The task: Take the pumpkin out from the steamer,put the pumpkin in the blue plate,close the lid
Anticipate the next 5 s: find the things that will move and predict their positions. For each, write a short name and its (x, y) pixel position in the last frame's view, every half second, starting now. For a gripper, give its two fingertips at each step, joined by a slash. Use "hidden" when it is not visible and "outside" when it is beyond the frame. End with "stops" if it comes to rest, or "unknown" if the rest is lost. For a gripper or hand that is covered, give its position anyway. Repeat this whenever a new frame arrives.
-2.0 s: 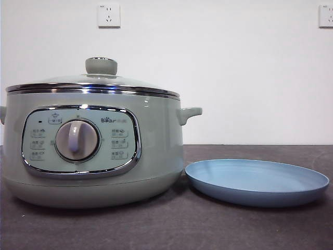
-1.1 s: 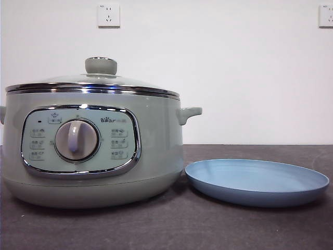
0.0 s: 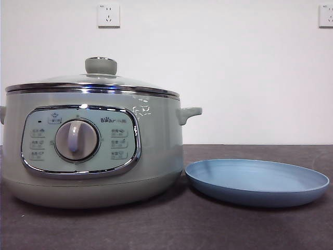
glass steamer lid with knob: (94, 82) (94, 82) (94, 82) (94, 82) (94, 82) (94, 82) (94, 82) (93, 78) (89, 63) (64, 10) hidden
left gripper: outside (7, 6)/(8, 2) (34, 8)/(44, 0) (62, 23)/(88, 4) (84, 50)/(119, 30) (88, 73)/(123, 62) (89, 74)/(121, 67) (90, 69)/(114, 66) (86, 50)/(109, 47) outside outside
right gripper: outside outside (313, 11)/(313, 15) (311, 13)/(312, 16) (310, 15)/(311, 18) (311, 17)/(312, 20) (311, 17)/(312, 20) (310, 17)/(311, 20) (305, 16)/(305, 19) (247, 2)/(262, 38) (142, 9)/(183, 45)

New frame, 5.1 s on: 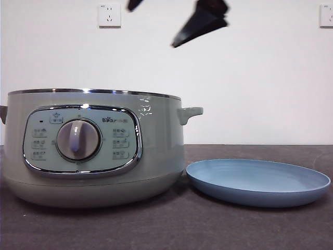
glass steamer lid with knob: hidden hidden hidden hidden hidden hidden hidden hidden (62, 22) (80, 59) (94, 78)
small orange pumpkin: hidden hidden hidden (188, 38) (282, 17) (277, 117) (259, 167) stops
left gripper: outside outside outside outside outside outside outside outside outside (75, 44)/(101, 41) (90, 68)/(116, 65)
right gripper: (129, 10)/(173, 46) (80, 96)/(130, 106) (95, 111)/(144, 117) (161, 38)/(207, 39) (249, 17)/(308, 17) (244, 118)/(301, 114) (228, 170)/(280, 165) (229, 141)/(283, 141) (233, 55)/(282, 69) (238, 34)/(288, 52) (239, 34)/(288, 53)

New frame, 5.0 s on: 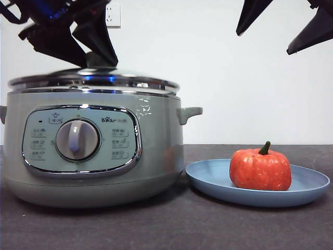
left gripper: (89, 68)/(116, 65) (96, 73)/(120, 69) (90, 74)/(115, 71) (82, 72)/(120, 66) (41, 26)/(55, 22) outside outside outside outside outside outside
right gripper: (239, 34)/(288, 53) (239, 34)/(288, 53) (238, 33)/(287, 52) (238, 33)/(287, 52) (268, 17)/(286, 24) (309, 21)/(313, 26) (320, 25)/(323, 29) stops

